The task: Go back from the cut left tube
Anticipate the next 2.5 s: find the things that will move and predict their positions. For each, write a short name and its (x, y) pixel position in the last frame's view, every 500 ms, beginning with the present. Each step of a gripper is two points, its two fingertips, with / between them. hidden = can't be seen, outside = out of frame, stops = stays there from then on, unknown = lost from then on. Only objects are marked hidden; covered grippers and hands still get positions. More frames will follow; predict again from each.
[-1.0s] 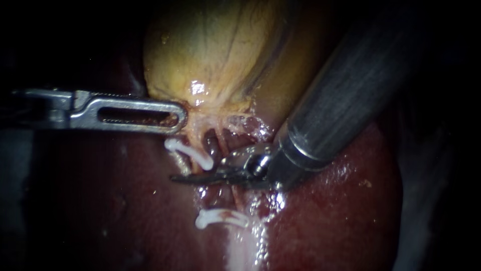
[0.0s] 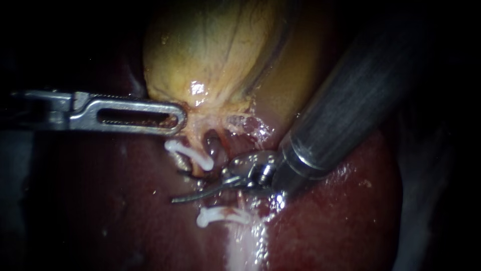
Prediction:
tube with white clip: (197, 151) (196, 149) (196, 150) (197, 150) (198, 150) (215, 155)
left gripper: (186, 120)/(184, 115) (186, 120)/(184, 115) (184, 119)/(182, 114) (184, 119)/(182, 114) (185, 120)/(183, 115) (210, 128)/(208, 123)
right gripper: (171, 201)/(183, 175) (175, 200)/(183, 171) (197, 212)/(198, 178) (244, 212)/(236, 175) (300, 181)/(290, 139) (303, 180)/(293, 137)

